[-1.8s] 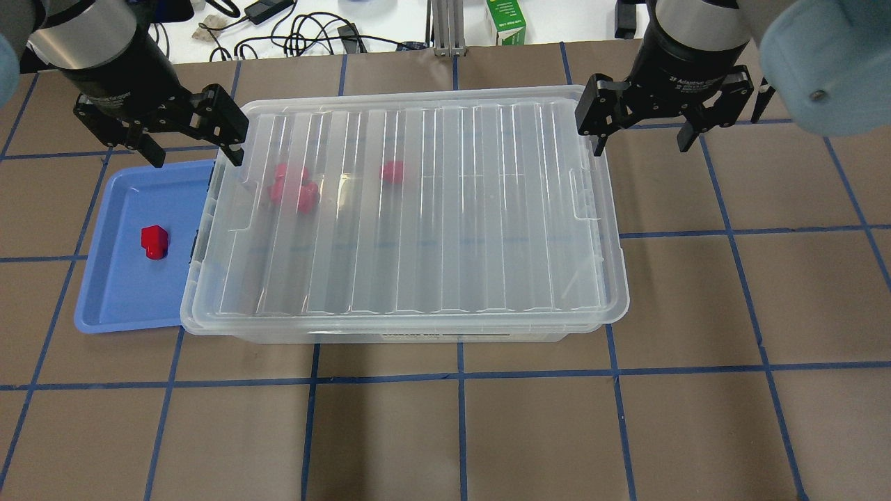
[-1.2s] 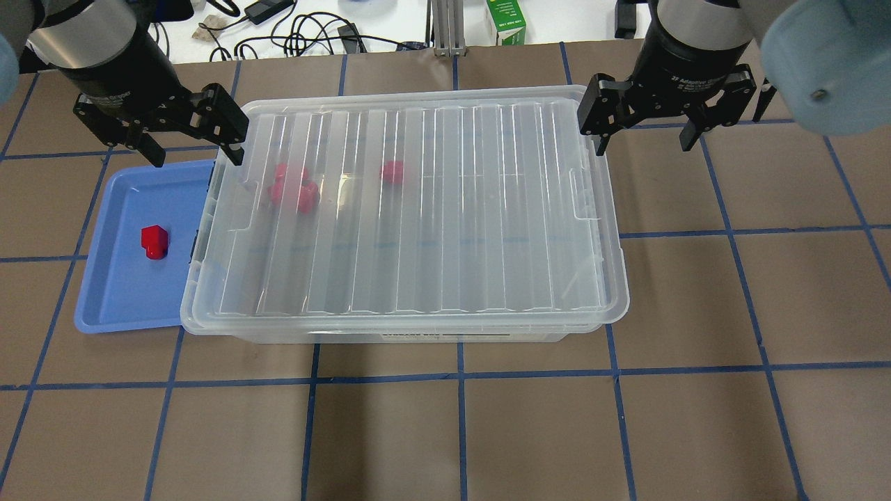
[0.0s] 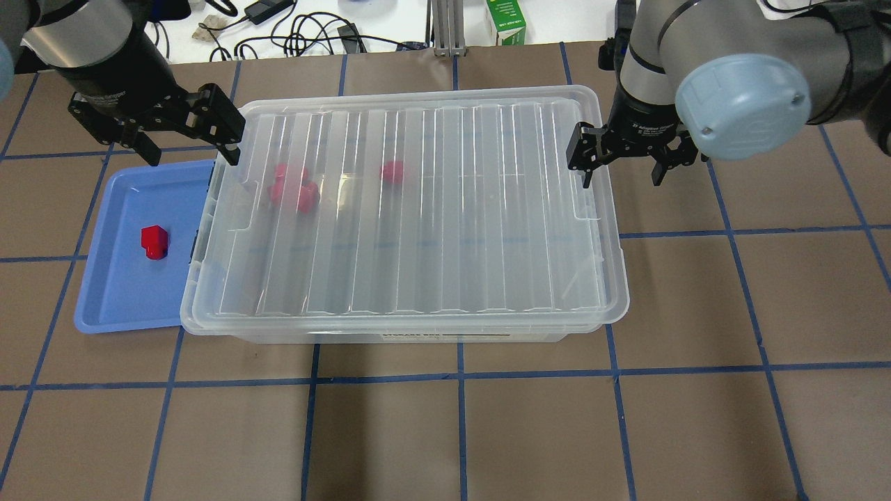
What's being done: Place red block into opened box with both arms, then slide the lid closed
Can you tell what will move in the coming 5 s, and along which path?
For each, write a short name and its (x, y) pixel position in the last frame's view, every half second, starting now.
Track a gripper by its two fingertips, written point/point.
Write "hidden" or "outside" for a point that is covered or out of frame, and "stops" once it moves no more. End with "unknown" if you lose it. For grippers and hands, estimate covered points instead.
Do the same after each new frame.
clear plastic lid: (409, 209) (409, 209) (441, 207) (496, 204) (522, 203) (535, 203) (546, 203) stops
red block: (154, 242) (154, 242) (154, 242) (154, 242) (154, 242) (154, 242) (154, 242) (147, 237) (147, 200) (190, 181) (269, 214)
robot's left gripper: (158, 160)/(230, 158) (116, 161)/(184, 158) (86, 180)/(144, 173) (112, 197)/(161, 188) (127, 222)/(173, 215) (133, 237)/(178, 229) (137, 246)/(177, 238) (146, 242)/(164, 239) (126, 201)/(145, 198) (198, 171)/(219, 169) (263, 212)/(283, 210)
robot's right gripper: (587, 181)/(649, 180) (596, 192)/(655, 190) (636, 191)/(697, 186) (682, 185)/(746, 180) (709, 186)/(775, 183) (730, 183)/(797, 179) (734, 180)/(801, 176) (716, 136)/(787, 133) (641, 107)/(719, 101) (623, 149)/(704, 143) (625, 164)/(706, 158)

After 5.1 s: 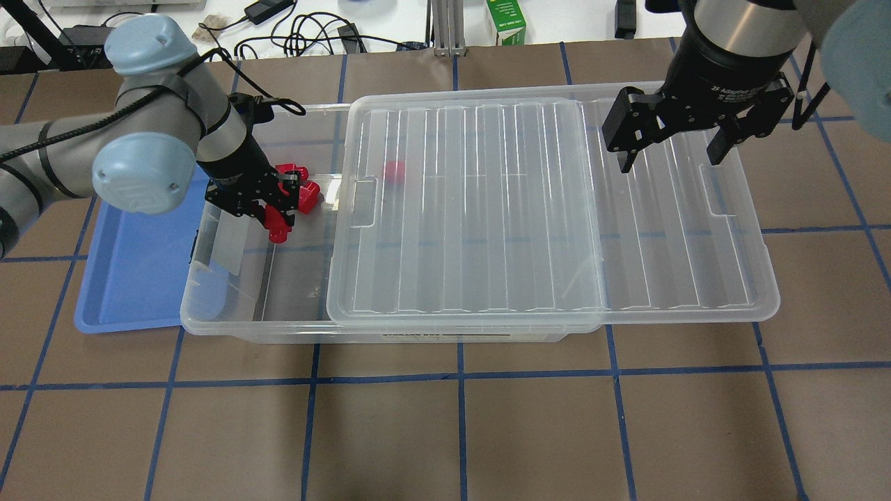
clear plastic lid: (546, 203) (546, 203) (546, 203) (546, 203) (546, 203) (546, 203) (546, 203) (546, 203) (546, 203) (522, 204) (472, 206)
red block: (276, 225) (287, 251) (297, 270) (305, 275) stops
robot's left gripper: (270, 223)/(290, 221) (286, 259)/(305, 256) (293, 272)/(311, 269) (282, 264)/(318, 259) (250, 216)/(304, 208) (210, 179)/(274, 170) (209, 172)/(277, 165) (201, 171)/(270, 165) stops
robot's right gripper: (626, 164)/(707, 158) (631, 164)/(712, 158) (634, 165)/(716, 159) (633, 162)/(715, 158) (661, 149)/(743, 145) (769, 143)/(849, 139) (799, 174)/(870, 168) (769, 209)/(833, 205) (760, 218)/(821, 215) (733, 219)/(794, 216) (680, 215)/(740, 213)

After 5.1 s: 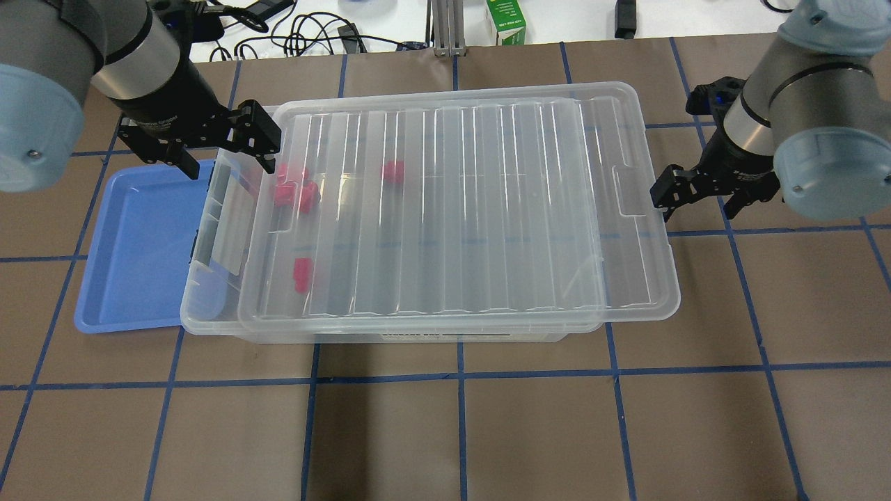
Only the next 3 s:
clear plastic lid: (458, 206) (443, 207) (427, 208) (411, 209) stops
robot's right gripper: (667, 215)/(727, 213) (629, 214)/(689, 213) (623, 206)/(683, 206) (618, 140)/(686, 139) (592, 106)/(670, 111) stops

